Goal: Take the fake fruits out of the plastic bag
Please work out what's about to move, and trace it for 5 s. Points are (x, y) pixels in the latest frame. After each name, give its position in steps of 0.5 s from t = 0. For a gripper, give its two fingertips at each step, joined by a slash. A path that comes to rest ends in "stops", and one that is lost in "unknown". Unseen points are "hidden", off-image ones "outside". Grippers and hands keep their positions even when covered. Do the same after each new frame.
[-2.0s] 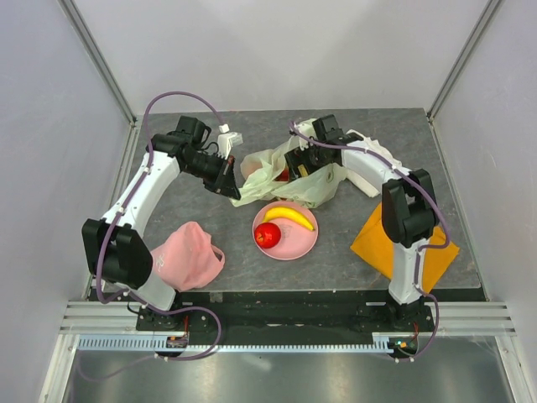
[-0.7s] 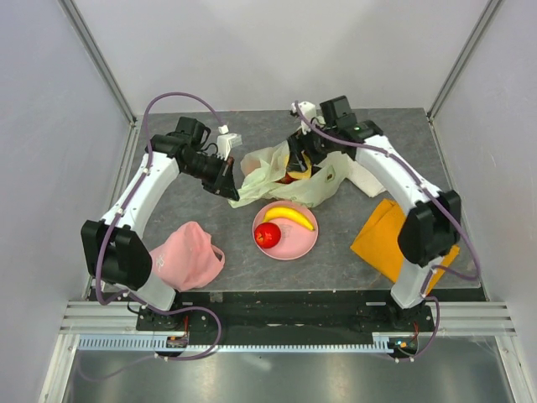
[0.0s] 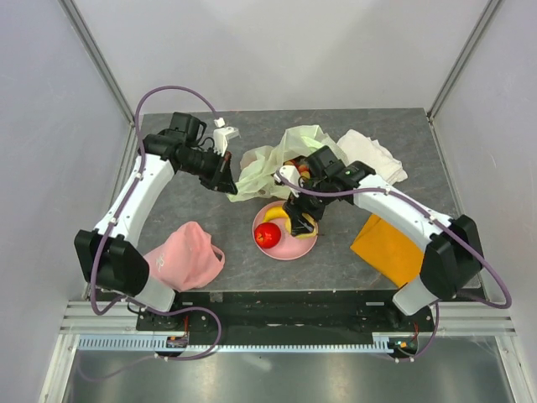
yellow pear: (302, 225) (293, 221) (291, 224) stops
red lychee bunch: (295, 168) (295, 168) (294, 168) hidden (292, 170) (290, 169) (289, 169) (289, 168) (290, 167) (291, 157) (279, 150)
robot's left gripper: (237, 192)/(237, 192) (233, 195)/(233, 195) (232, 195)/(232, 195) (233, 195)/(233, 195) (235, 202)/(235, 202) (234, 199)/(234, 199) (248, 174)/(248, 174) (246, 184)/(246, 184) (244, 185)/(244, 185) (245, 163)/(245, 163) (247, 159)/(247, 159)
robot's right gripper: (293, 232)/(299, 215) (283, 225)/(292, 210) (280, 227)/(292, 210) (284, 214)/(297, 194) (280, 169)/(284, 164) (335, 191)/(345, 182) (302, 175)/(314, 164) (287, 176)/(304, 163) (283, 173)/(289, 167) (288, 144)/(295, 136) (284, 136)/(291, 128)

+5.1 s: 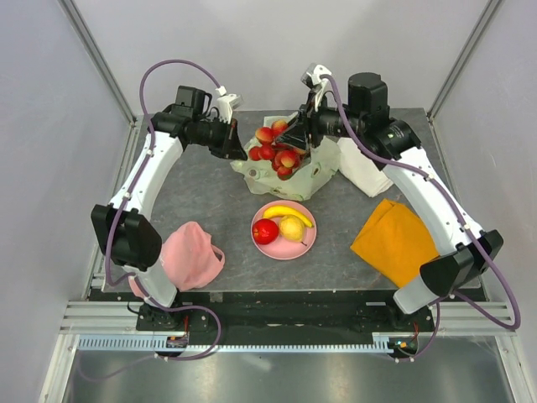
pale green plastic bag: (289, 163) (289, 159) (292, 151) (291, 152) (290, 153) (291, 153) (291, 154) (290, 154) stops
red lychee bunch: (276, 149) (262, 186) (286, 239) (290, 245) (290, 250) (294, 251) (294, 250) (292, 252) (286, 257) stops
robot's left gripper: (247, 158)/(247, 158) (246, 154)/(246, 154) (238, 146)/(238, 146) (236, 156)/(236, 156) (236, 160)/(236, 160) stops
robot's right gripper: (277, 137)/(283, 128) (261, 174)/(262, 164) (281, 230)/(285, 223) (280, 234)/(286, 227) (281, 235)/(287, 229) (285, 232)/(299, 213) (317, 233)/(335, 225) (315, 241)/(328, 238) (316, 239)/(317, 239) (318, 238)/(322, 234) (309, 241)/(310, 230)

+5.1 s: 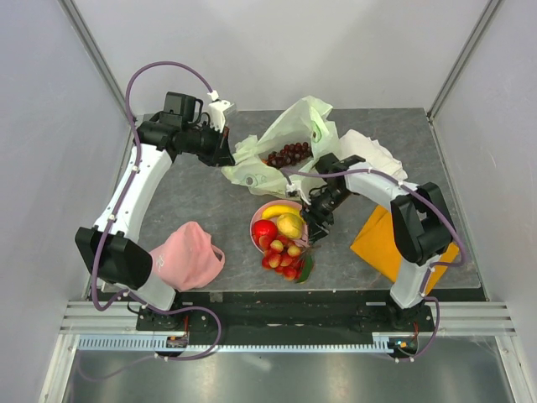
red lychee bunch: (285, 259) (285, 259) (294, 254) (299, 240) (292, 248) (292, 242) (288, 240) (289, 237) (291, 244) stops
robot's right gripper: (309, 244)/(309, 232) (307, 248)/(306, 243) (304, 237)/(304, 237) (294, 221)/(294, 221) (294, 233)/(294, 233) (282, 222)/(282, 222) (279, 220)/(279, 220) (288, 200)/(288, 200) (289, 211)/(289, 211) (290, 206)/(298, 192) (294, 210)/(298, 186)

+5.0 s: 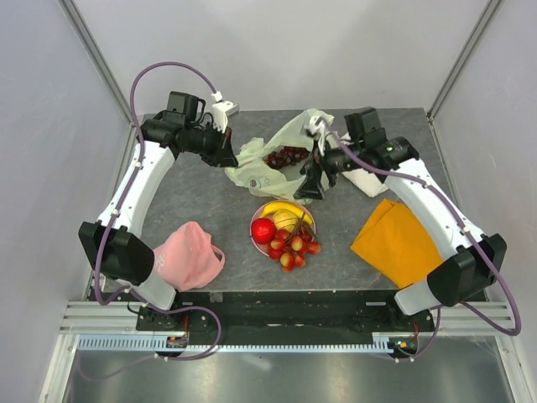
pale green plastic bag: (288, 158) (289, 159) (290, 159) (289, 170) (288, 170) (284, 170) (294, 174) (299, 176) (296, 175) (298, 174) (299, 167)
robot's left gripper: (238, 164)/(238, 164) (237, 166)/(237, 166) (237, 175)/(237, 175) (236, 187)/(236, 187) (236, 190)/(236, 190) (236, 191)/(236, 191) (234, 186)/(234, 186) (251, 196)/(251, 196) (255, 207)/(255, 207) (255, 207)/(255, 207) (256, 196)/(256, 196)
robot's right gripper: (294, 195)/(299, 173) (311, 271)/(301, 241) (278, 221)/(275, 190) (297, 177)/(304, 166) (283, 178)/(291, 162) (271, 174)/(280, 163) (328, 180)/(342, 165) (331, 198)/(345, 180) (316, 176)/(331, 160) (310, 174)/(326, 159) (314, 164)/(325, 153)

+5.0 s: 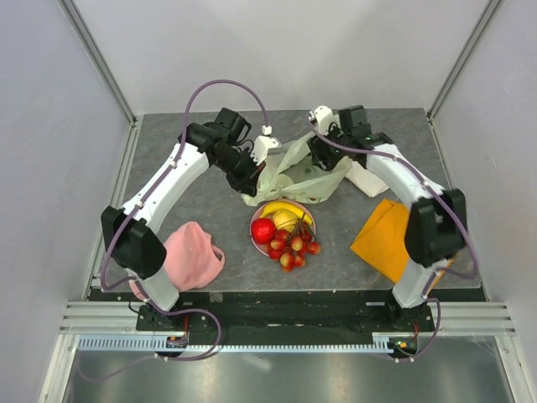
dark round fruit: hidden (320, 182) (321, 206) (309, 203) (303, 200) (299, 189) (283, 200) (281, 216) (276, 223) stops
robot's left gripper: (256, 194)/(256, 194) (264, 169)/(264, 169) (262, 167)/(262, 167) (262, 168)/(262, 168) (261, 169)/(261, 169) (261, 168)/(261, 168) (257, 164)/(257, 164) (254, 163)/(254, 163) (256, 161)/(256, 161) (256, 153)/(256, 153) (256, 164)/(256, 164)
robot's right gripper: (313, 162)/(325, 151) (307, 179)/(313, 165) (308, 212)/(311, 201) (295, 203)/(302, 199) (290, 200)/(298, 198) (286, 190)/(292, 185) (268, 206)/(271, 197) (269, 222)/(271, 214) (268, 235)/(271, 222) (266, 218)/(270, 204) (293, 162)/(297, 156)

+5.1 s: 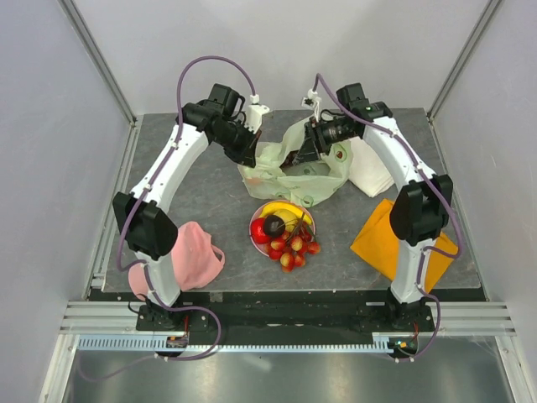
pale green plastic bag: (298, 165) (291, 169) (285, 170) (279, 169) (275, 168) (270, 166) (269, 167) (268, 167) (266, 164) (263, 144) (262, 170)
dark purple grapes: (294, 160) (285, 162) hidden hidden hidden hidden hidden hidden hidden hidden (263, 173)
robot's left gripper: (256, 166)/(256, 166) (247, 177)/(247, 177) (246, 176)/(246, 176) (203, 140)/(216, 144) (198, 146)/(210, 145) (222, 159)/(223, 159) (204, 141)/(215, 135) (213, 150)/(233, 153) (224, 155)/(224, 155) (230, 85)/(230, 85) (225, 171)/(225, 171)
robot's right gripper: (293, 163)/(296, 158) (292, 168)/(300, 160) (281, 162)/(291, 154) (262, 165)/(273, 159) (260, 168)/(273, 163) (249, 166)/(264, 162) (242, 179)/(258, 173) (245, 170)/(263, 164) (258, 157)/(276, 152) (286, 96)/(308, 88) (290, 154)/(309, 141)

